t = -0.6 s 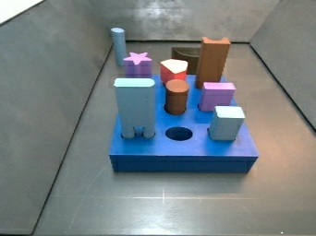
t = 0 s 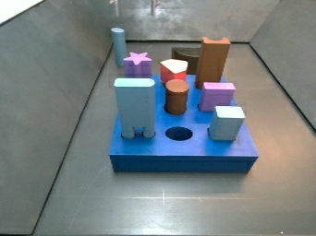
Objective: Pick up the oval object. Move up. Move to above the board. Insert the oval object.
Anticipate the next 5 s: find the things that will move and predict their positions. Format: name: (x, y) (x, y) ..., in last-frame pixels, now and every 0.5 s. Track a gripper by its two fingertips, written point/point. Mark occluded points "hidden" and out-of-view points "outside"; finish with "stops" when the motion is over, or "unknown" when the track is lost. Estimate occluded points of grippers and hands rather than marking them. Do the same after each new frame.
light blue oval peg: (119, 47) (120, 47) (120, 46) (121, 46) (123, 45) (123, 39) (123, 25) (127, 10) (129, 2) hidden hidden
gripper: (153, 16)/(122, 16) (136, 30)/(108, 33) (134, 40)/(107, 44) (128, 41)/(116, 43) (129, 40)/(117, 41) (129, 35)/(118, 37) (129, 18)/(116, 20) outside outside outside outside

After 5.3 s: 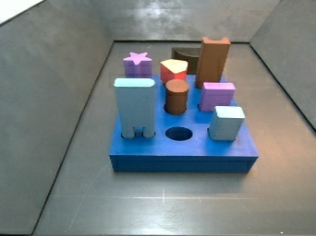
light blue oval peg: hidden hidden hidden (159, 1) (183, 19) (189, 46) (190, 74) (189, 98) (185, 107) (181, 114) (179, 118)
gripper: outside outside outside outside outside (217, 20)/(187, 15) (214, 63)/(193, 53) (204, 105)/(193, 91) (198, 110)/(195, 95) (188, 115)/(188, 99) (177, 135)/(180, 119)

